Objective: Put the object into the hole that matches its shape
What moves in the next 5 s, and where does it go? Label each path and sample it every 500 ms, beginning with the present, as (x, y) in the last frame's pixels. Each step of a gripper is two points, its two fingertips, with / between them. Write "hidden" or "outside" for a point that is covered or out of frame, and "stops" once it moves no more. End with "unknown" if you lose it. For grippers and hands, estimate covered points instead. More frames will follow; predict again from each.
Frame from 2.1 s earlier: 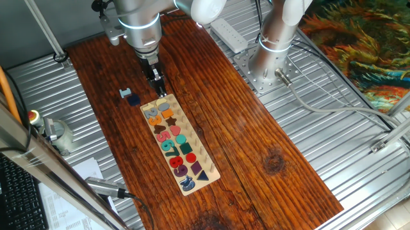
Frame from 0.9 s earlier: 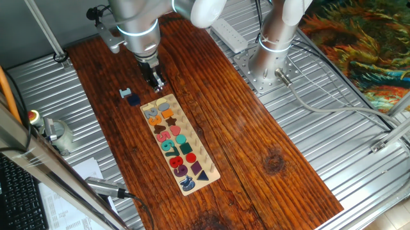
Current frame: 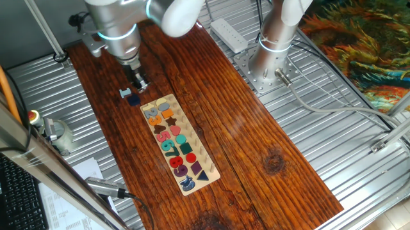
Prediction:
gripper: (140, 91)/(140, 91) (133, 93)/(133, 93) (132, 93)/(132, 93) (132, 92)/(132, 92) (131, 91)/(129, 87) (130, 96)/(125, 89) (131, 99)/(126, 93) (133, 102)/(126, 94) (134, 104)/(126, 95) stops

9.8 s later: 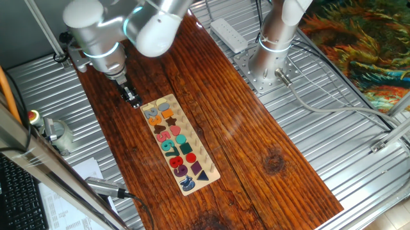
dark blue number 10 puzzle piece: (135, 101) (135, 101) (135, 101) (136, 107) (138, 122) (147, 135) (157, 146) (160, 149) (163, 151) (171, 163) (180, 179)
gripper: (135, 106)/(131, 99) (135, 106)/(132, 100) (135, 106)/(132, 99) (135, 109)/(132, 102) (136, 123)/(133, 116) (143, 143)/(140, 134) (155, 155)/(151, 146) (160, 157)/(156, 148) (161, 156)/(156, 147) (171, 165)/(166, 156) (178, 180)/(173, 171)

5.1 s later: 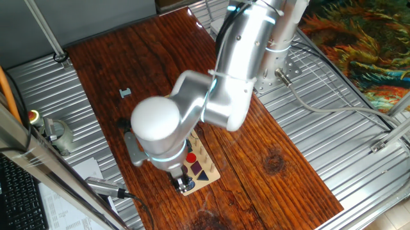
gripper: (181, 185)/(177, 176) (184, 186)/(180, 177) (185, 189)/(181, 179) (186, 189)/(182, 180) stops

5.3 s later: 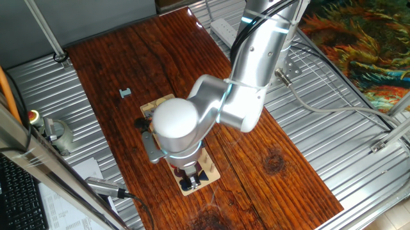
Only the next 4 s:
gripper: (191, 188)/(186, 175) (191, 181)/(191, 180) (193, 179)/(193, 179) (190, 180)/(190, 180) (180, 168)/(180, 168) (168, 144)/(168, 144) (163, 125)/(163, 125) stops

